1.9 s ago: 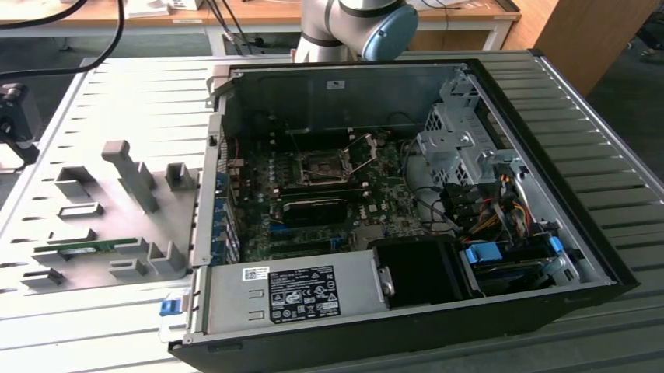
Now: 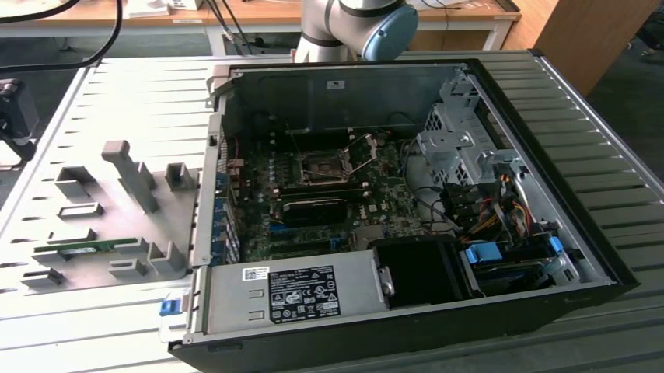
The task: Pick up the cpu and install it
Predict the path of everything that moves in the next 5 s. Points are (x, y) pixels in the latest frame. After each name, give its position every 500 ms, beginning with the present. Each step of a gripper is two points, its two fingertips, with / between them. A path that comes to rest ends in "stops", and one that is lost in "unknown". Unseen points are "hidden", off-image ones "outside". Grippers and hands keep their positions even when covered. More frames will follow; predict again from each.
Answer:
silver square CPU: (2, 154) (1, 153) (1, 152) (0, 150) hidden hidden hidden hidden hidden hidden (1, 123)
gripper: (32, 175)/outside (32, 174)/outside (31, 173)/outside (29, 171)/outside (24, 166)/outside (18, 161)/outside (12, 155)/outside (5, 148)/outside (4, 144)/outside (13, 143)/outside (23, 142)/outside

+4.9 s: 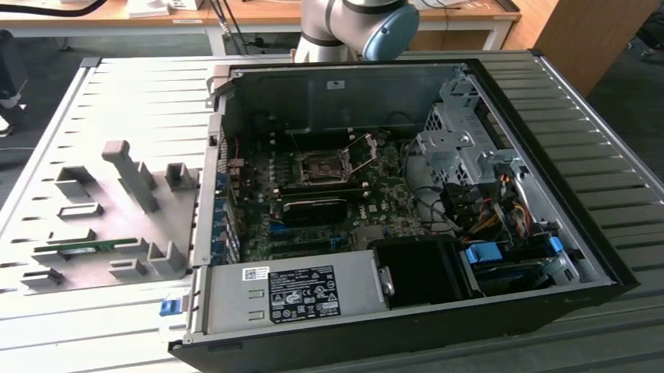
silver square CPU: (0, 123) (5, 122) (11, 121) (18, 121) (25, 120) (31, 119) (36, 119) (43, 119) (48, 119) (53, 118) (59, 118)
gripper: (21, 143)/outside (33, 142)/outside (42, 141)/outside (49, 140)/(5, 142) (55, 140)/(11, 142) (59, 139)/(15, 141) (65, 139)/(21, 141) (70, 138)/(27, 140) (76, 138)/(32, 140) (81, 137)/(38, 139) (87, 137)/(43, 139)

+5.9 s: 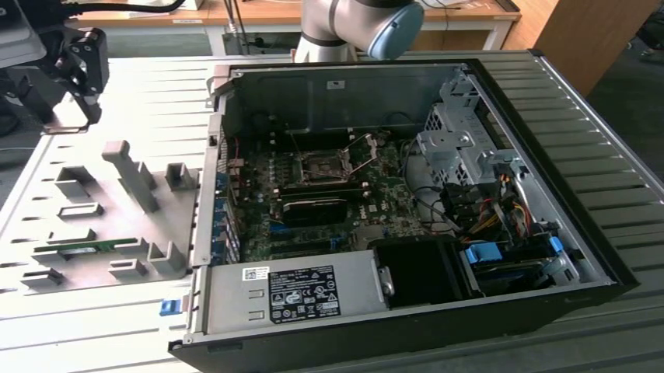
silver square CPU: (68, 117) (72, 117) (76, 117) (79, 117) (82, 117) (85, 117) (88, 116) (90, 116) (96, 116) (103, 116) (113, 115)
gripper: (95, 136)/(52, 138) (100, 135)/(57, 137) (103, 135)/(61, 137) (106, 135)/(63, 137) (108, 135)/(66, 136) (111, 134)/(69, 136) (114, 134)/(71, 136) (116, 134)/(73, 136) (120, 134)/(78, 135) (128, 133)/(86, 135) (139, 132)/(97, 134)

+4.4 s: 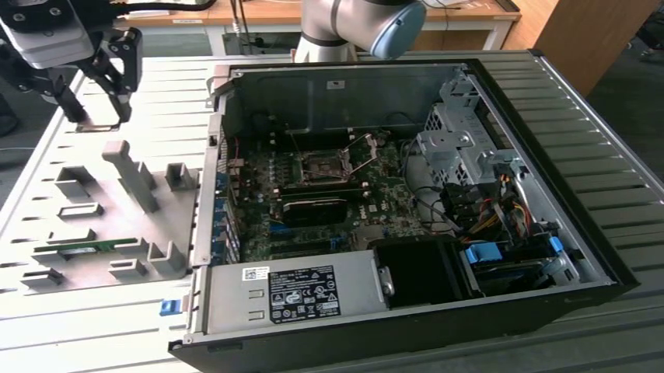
silver square CPU: (101, 116) (111, 115) (121, 115) (129, 115) (135, 115) (140, 114) (144, 114) (149, 114) (153, 114) (158, 114) (161, 114)
gripper: (126, 133)/(84, 135) (137, 132)/(95, 134) (146, 131)/(104, 133) (153, 131)/(112, 132) (160, 130)/(118, 132) (164, 130)/(123, 131) (168, 130)/(127, 131) (172, 129)/(131, 131) (177, 129)/(136, 131) (181, 129)/(140, 130) (185, 128)/(144, 130)

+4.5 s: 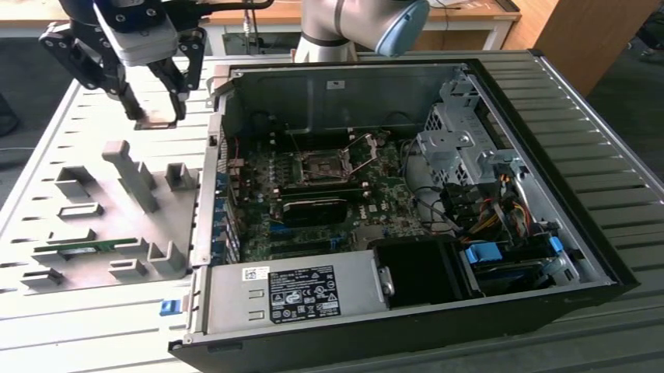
silver square CPU: (158, 114) (161, 114) (165, 113) (170, 113) (176, 113) (181, 113) (190, 113) (200, 112) (209, 112) (219, 112) (226, 112)
gripper: (181, 129)/(140, 130) (185, 128)/(144, 130) (189, 128)/(148, 130) (193, 128)/(153, 129) (198, 127)/(158, 129) (204, 127)/(164, 128) (213, 126)/(174, 128) (226, 125)/(187, 127) (236, 125)/(197, 126) (242, 124)/(204, 126) (247, 124)/(209, 125)

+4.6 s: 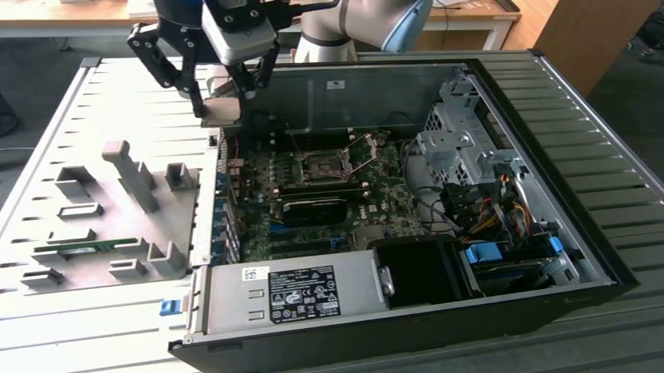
silver square CPU: (221, 112) (227, 112) (233, 111) (238, 111) (243, 111) (247, 110) (251, 110) (255, 109) (260, 108) (264, 108) (268, 108)
gripper: (244, 124)/(205, 125) (248, 123)/(210, 125) (254, 123)/(216, 124) (259, 123)/(221, 124) (263, 122)/(225, 124) (267, 122)/(229, 123) (272, 121)/(234, 122) (276, 119)/(238, 121) (280, 119)/(243, 120) (284, 118)/(247, 119) (287, 118)/(250, 119)

